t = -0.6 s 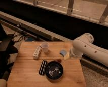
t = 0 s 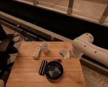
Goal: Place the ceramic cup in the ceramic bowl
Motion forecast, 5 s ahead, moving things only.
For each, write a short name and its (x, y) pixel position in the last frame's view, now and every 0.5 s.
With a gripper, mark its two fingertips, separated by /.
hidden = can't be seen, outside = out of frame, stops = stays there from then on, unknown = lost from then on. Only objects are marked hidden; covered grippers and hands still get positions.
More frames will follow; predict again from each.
robot's right gripper: (66, 60)/(79, 58) (66, 60)/(79, 58) (66, 60)/(79, 58) (66, 60)/(79, 58) (64, 58)/(77, 56) (62, 55)/(75, 53) (59, 53)/(71, 51) (59, 52)/(71, 49) (56, 50)/(68, 47) (52, 48)/(64, 45) (50, 46)/(61, 43)

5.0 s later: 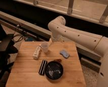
robot's right gripper: (50, 46)/(61, 43) (48, 44)/(60, 41) (47, 43)/(58, 41) (46, 43)/(57, 41) (46, 44)/(57, 41) (45, 45)/(56, 42) (45, 45)/(56, 43) (45, 45)/(55, 43) (44, 46)/(55, 43) stops

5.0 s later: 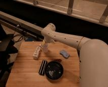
translucent cup: (45, 47) (44, 47) (43, 47) (43, 47) (42, 46) (41, 46) (41, 46) (40, 45) (39, 45) (39, 45) (38, 45)
robot's right gripper: (44, 46)/(54, 44) (44, 46)/(55, 44) (46, 46)/(56, 45) (45, 46)/(55, 46) (45, 46)/(55, 46) (44, 47)/(54, 46) (45, 47)/(52, 46) (47, 47)/(49, 47) (46, 45)/(47, 45) (40, 43)/(44, 42) (43, 44)/(44, 44)

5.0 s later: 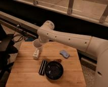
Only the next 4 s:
translucent cup: (38, 45) (40, 47) (42, 48) (44, 50) (46, 52) (48, 54) (50, 56) (52, 58) (54, 60)
robot's right gripper: (43, 44)/(44, 44) (46, 47)/(47, 46) (51, 50)/(52, 50) (54, 54)/(55, 54) (56, 57)/(57, 57) (57, 59)/(58, 59) (58, 60)/(59, 60) (59, 60)/(60, 61) (59, 61)/(60, 61)

